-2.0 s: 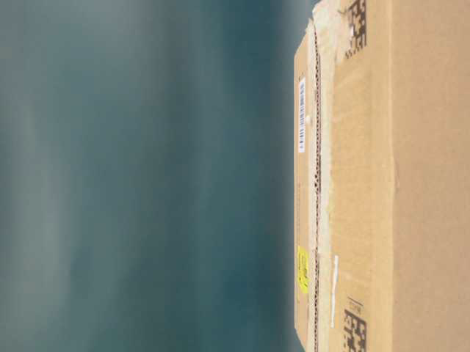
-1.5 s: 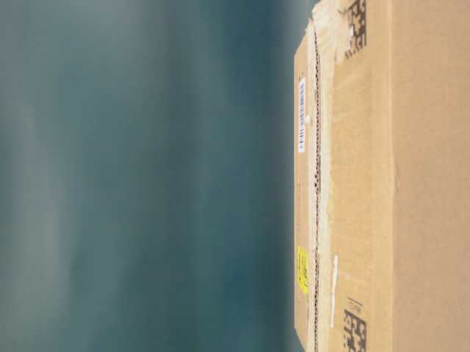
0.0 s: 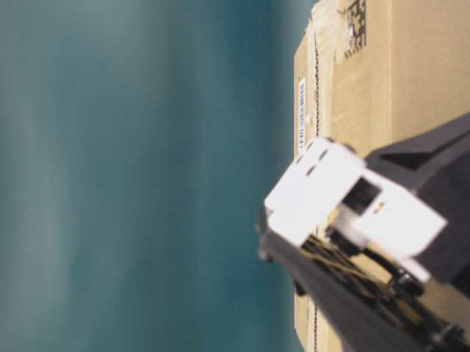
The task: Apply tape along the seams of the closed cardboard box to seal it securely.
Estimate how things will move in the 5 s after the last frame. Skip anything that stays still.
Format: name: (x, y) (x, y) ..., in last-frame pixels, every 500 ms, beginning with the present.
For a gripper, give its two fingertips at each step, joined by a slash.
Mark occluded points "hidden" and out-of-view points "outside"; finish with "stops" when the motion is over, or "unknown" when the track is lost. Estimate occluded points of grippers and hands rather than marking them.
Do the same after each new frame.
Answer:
strip of brown tape: hidden hidden hidden (256, 88) (267, 133) (287, 139) (309, 154) (312, 167) (314, 171) (316, 173) (318, 175)
left gripper: outside outside outside (202, 127)/(214, 131) (220, 159)/(228, 162) (265, 183)/(272, 189) (293, 202)/(299, 211) (307, 214)/(312, 223) (311, 217)/(316, 227) (313, 218)/(318, 227) (297, 202)/(320, 229)
right gripper: outside outside outside outside outside outside (167, 60)/(176, 59) (218, 145)/(227, 143) (258, 177)/(268, 174) (303, 187)/(312, 183) (313, 190)/(322, 186)

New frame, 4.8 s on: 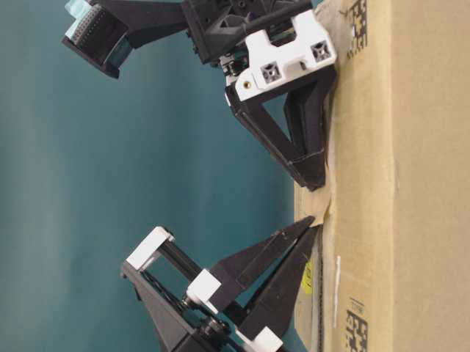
left gripper: (313, 218)/(318, 227) (275, 180)/(322, 232) (278, 174)/(324, 232) (285, 182)/(325, 245) (258, 178)/(304, 235) (207, 171)/(249, 202) (222, 171)/(242, 181) (267, 181)/(275, 186) (298, 199)/(306, 204) (313, 200)/(322, 205) (306, 179)/(317, 184)
right gripper: (312, 189)/(321, 186) (315, 190)/(324, 186) (316, 189)/(325, 186) (317, 189)/(326, 186) (316, 181)/(325, 177) (275, 162)/(284, 159) (260, 171)/(269, 168) (282, 175)/(291, 172) (304, 160)/(312, 157) (307, 159)/(315, 156) (295, 180)/(303, 176)

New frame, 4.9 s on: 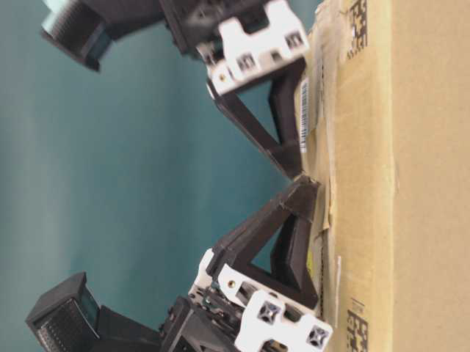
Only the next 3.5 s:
left gripper: (304, 177)/(316, 183) (314, 184)/(325, 190) (322, 196)/(332, 201) (312, 225)/(322, 230) (278, 257)/(288, 263) outside outside outside
right gripper: (292, 178)/(300, 174) (309, 188)/(318, 184) (324, 188)/(334, 185) (316, 147)/(326, 143) (267, 100)/(279, 98) outside outside outside

